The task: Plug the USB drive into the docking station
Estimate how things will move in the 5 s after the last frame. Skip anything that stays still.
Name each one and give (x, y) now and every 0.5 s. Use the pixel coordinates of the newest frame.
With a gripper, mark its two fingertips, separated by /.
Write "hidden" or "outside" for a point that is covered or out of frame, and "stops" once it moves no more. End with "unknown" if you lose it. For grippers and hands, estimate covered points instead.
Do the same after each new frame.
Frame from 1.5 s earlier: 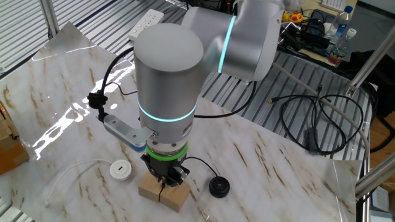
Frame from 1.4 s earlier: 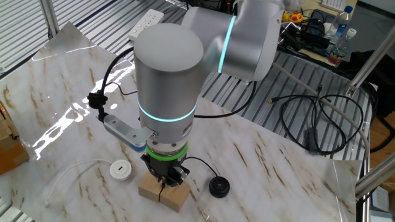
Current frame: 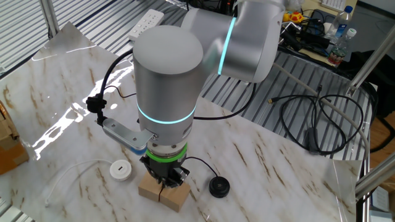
black USB plug: (163, 186) (163, 186) (163, 186) (160, 183) (152, 178) (140, 169) (131, 163) (127, 162) (126, 162) stops
round black USB hub: (219, 187) (219, 187) (219, 187) (216, 188) (211, 188) (202, 186) (195, 184) stops
robot gripper: (159, 183)/(168, 187) (161, 184)/(165, 186) (161, 184)/(165, 186) (158, 182)/(162, 184) (149, 177)/(154, 179) (137, 168)/(142, 170) (129, 162)/(133, 164) (125, 161)/(129, 163) (123, 160)/(127, 163) stops

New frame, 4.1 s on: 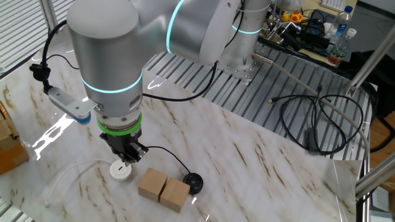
black USB plug: (125, 162) (124, 162) (123, 162) (123, 161) (122, 161) (121, 162) (120, 165) stops
robot gripper: (123, 160)/(127, 163) (121, 160)/(125, 162) (120, 160)/(125, 162) (120, 160)/(125, 162) (120, 160)/(124, 162) (119, 161)/(123, 163) (117, 163)/(121, 165) stops

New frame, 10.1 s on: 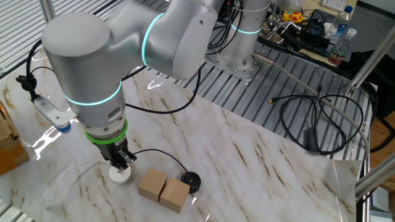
robot gripper: (117, 168)/(121, 170) (116, 167)/(120, 169) (116, 168)/(120, 170) (116, 168)/(120, 170) (116, 168)/(120, 170) (117, 169)/(121, 171) (117, 169)/(122, 171) (118, 170)/(123, 172) (118, 171)/(127, 175) (123, 165)/(134, 170) (131, 154)/(143, 159)

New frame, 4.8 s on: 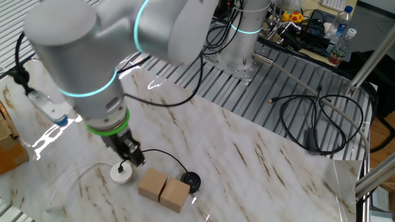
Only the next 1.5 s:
robot gripper: (125, 160)/(138, 166) (139, 145)/(149, 149) (153, 130)/(160, 133) (162, 121)/(166, 123)

